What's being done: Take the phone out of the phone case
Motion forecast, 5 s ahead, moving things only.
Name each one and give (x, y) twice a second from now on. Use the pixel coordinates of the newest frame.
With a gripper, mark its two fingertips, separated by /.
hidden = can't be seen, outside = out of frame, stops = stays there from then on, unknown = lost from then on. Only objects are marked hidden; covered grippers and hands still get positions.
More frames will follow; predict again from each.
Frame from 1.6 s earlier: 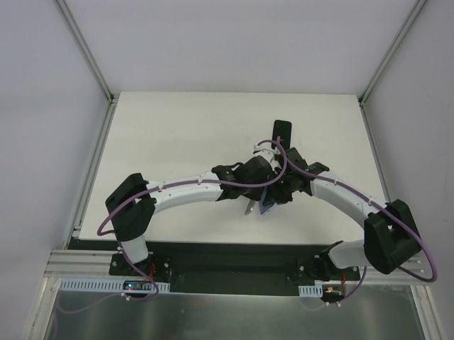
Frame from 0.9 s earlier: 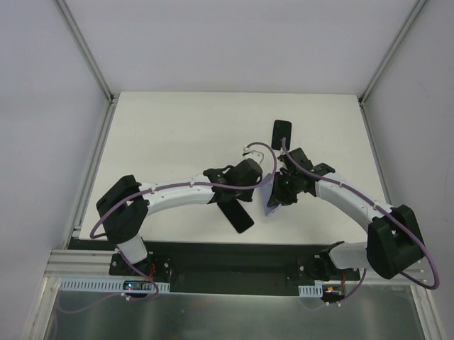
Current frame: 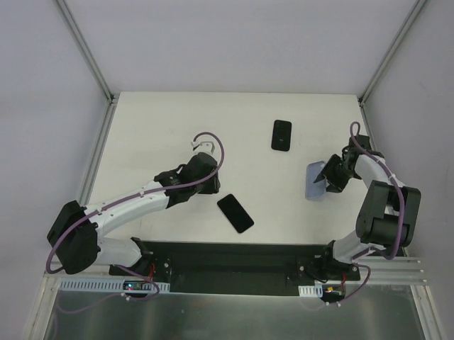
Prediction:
black phone: (282, 135) (282, 135) (282, 135) (282, 135) (282, 135) (280, 151) (276, 170) (265, 187) (258, 190) (252, 194) (246, 193)
black phone case: (282, 135) (282, 135) (282, 135) (282, 135) (282, 135) (280, 151) (276, 170) (265, 187) (258, 190) (252, 194) (246, 193)
robot's left gripper: (212, 183)/(219, 184) (207, 181)/(214, 181) (201, 186)/(220, 186) (196, 187)/(220, 188) (195, 188)/(219, 188) (192, 188)/(216, 186) (217, 185)/(238, 178) (243, 183)/(259, 171) (256, 184)/(261, 179) (251, 189)/(253, 187) (246, 191)/(248, 189)
robot's right gripper: (315, 182)/(324, 189) (320, 169)/(342, 181) (287, 143)/(309, 149) (274, 140)/(295, 145) (273, 142)/(292, 145) (273, 149)/(288, 153) (270, 178)/(285, 184) (259, 193)/(273, 198) (253, 195)/(267, 199) (258, 187)/(277, 188) (248, 202)/(265, 191)

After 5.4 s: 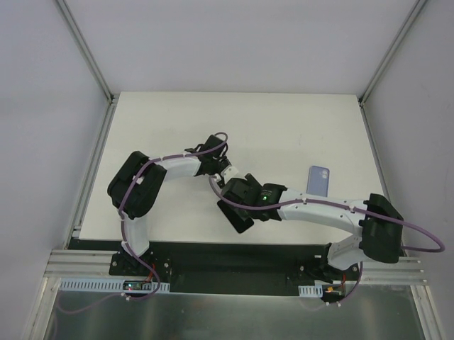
black phone: (240, 188) (236, 183) (243, 183) (242, 174) (230, 158) (230, 159) (229, 158) (229, 157) (229, 160) (228, 166) (228, 167)
black phone case: (240, 188) (236, 183) (243, 183) (242, 174) (230, 158) (230, 159) (229, 158) (229, 157) (229, 160) (228, 166) (228, 167)
robot's left gripper: (244, 190)/(246, 188) (243, 188)/(245, 186) (230, 175)/(242, 159) (227, 176)/(236, 158) (232, 164)/(234, 150) (231, 158)/(231, 156) (231, 156)/(231, 154) (232, 156)/(232, 154) (232, 157)/(232, 155) (231, 166)/(231, 164) (231, 166)/(231, 165)
robot's right gripper: (244, 206)/(257, 194) (247, 198)/(248, 198) (261, 193)/(263, 192) (245, 179)/(246, 179) (236, 164)/(237, 164) (237, 166)/(237, 167) (247, 158)/(248, 161) (248, 165)/(250, 167) (259, 176)/(263, 177) (249, 172)/(254, 171) (244, 177)/(250, 175)

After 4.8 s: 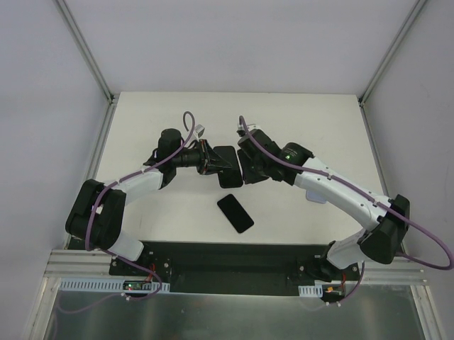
black phone: (228, 167) (228, 166) (229, 163) (230, 159) (230, 158) (230, 157) (229, 156) (226, 156) (224, 154) stops
black phone case: (228, 167) (228, 166) (229, 163) (230, 159) (230, 158) (230, 157) (229, 156) (226, 156) (224, 154) stops
robot's left gripper: (231, 166)/(231, 165) (230, 166)/(231, 164) (231, 164)/(231, 162) (232, 158)/(233, 157) (233, 158)/(233, 156) (233, 157)/(233, 155) (232, 155)/(232, 154) (231, 154)/(231, 153) (229, 151)/(229, 150) stops
robot's right gripper: (245, 177)/(251, 175) (243, 177)/(249, 175) (247, 179)/(253, 177) (256, 191)/(261, 190) (255, 167)/(260, 167) (247, 170)/(252, 170) (245, 170)/(250, 171) (238, 173)/(242, 174) (229, 172)/(232, 174) (229, 168)/(231, 171) (230, 165)/(230, 165)

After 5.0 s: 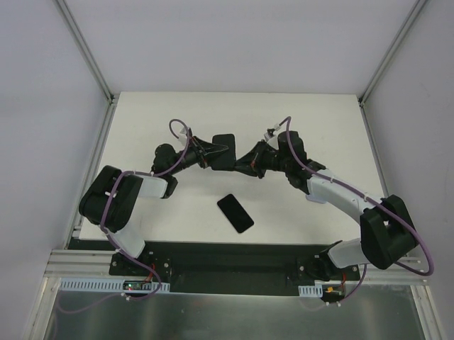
black phone: (223, 152) (253, 144) (266, 167) (267, 178) (266, 185) (260, 185) (254, 184) (254, 182) (255, 179) stops
black phone case: (223, 152) (253, 144) (266, 167) (267, 178) (266, 185) (260, 185) (254, 184) (254, 182) (255, 179) stops
robot's left gripper: (229, 151)/(229, 149) (241, 173)/(241, 163) (246, 169)/(253, 163) (247, 186)/(258, 179) (241, 181)/(253, 172) (245, 178)/(257, 167) (237, 179)/(250, 168) (236, 182)/(248, 170) (232, 189)/(245, 179) (240, 187)/(253, 178) (244, 183)/(257, 175)
robot's right gripper: (230, 165)/(230, 165) (255, 154)/(255, 154) (274, 179)/(275, 179) (278, 186)/(278, 186) (273, 191)/(274, 191) (267, 191)/(268, 191) (261, 190)/(265, 188) (257, 187)/(259, 186) (258, 184)/(260, 184) stops

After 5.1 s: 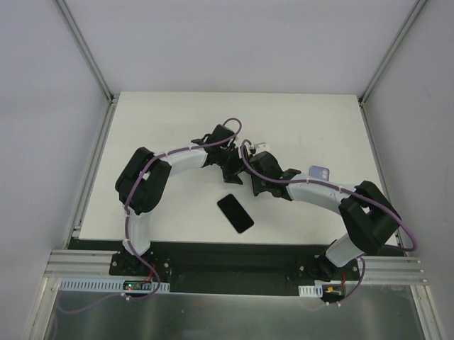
robot's left gripper: (244, 183)/(257, 176) (241, 184)/(255, 179) (242, 183)/(254, 181) (242, 184)/(255, 181) (246, 185)/(253, 183) (247, 187)/(252, 185) (244, 188)/(248, 187) stops

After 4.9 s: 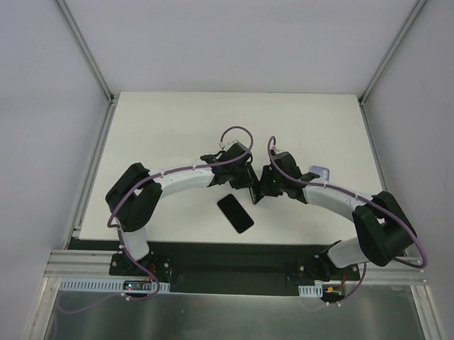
black phone with silver edge: (236, 213) (236, 213) (236, 213) (236, 213) (236, 213) (225, 218) (214, 222) (208, 221) stops
black phone: (255, 183) (255, 183) (255, 183) (256, 183) (252, 182) (241, 191) (231, 200) stops
black phone case: (256, 183) (256, 183) (256, 183) (258, 183) (254, 182) (257, 181) (262, 179) (268, 178) (280, 181) (284, 184) (284, 184)
robot's left gripper: (243, 187)/(246, 186) (242, 187)/(246, 186) (243, 186)/(246, 185) (243, 188)/(246, 187) (241, 186)/(244, 185) (242, 185)/(244, 184) (216, 206)/(218, 206) (217, 202)/(218, 202) (219, 186)/(220, 186) (199, 164)/(200, 164) (174, 174)/(181, 172)
robot's right gripper: (258, 190)/(260, 190) (258, 190)/(260, 191) (258, 190)/(260, 190) (257, 188)/(264, 188) (255, 189)/(259, 189) (256, 190)/(259, 190) (261, 188)/(263, 189) (269, 185)/(271, 186) (280, 188)/(288, 189) (295, 182)/(313, 187) (304, 175)/(329, 182)

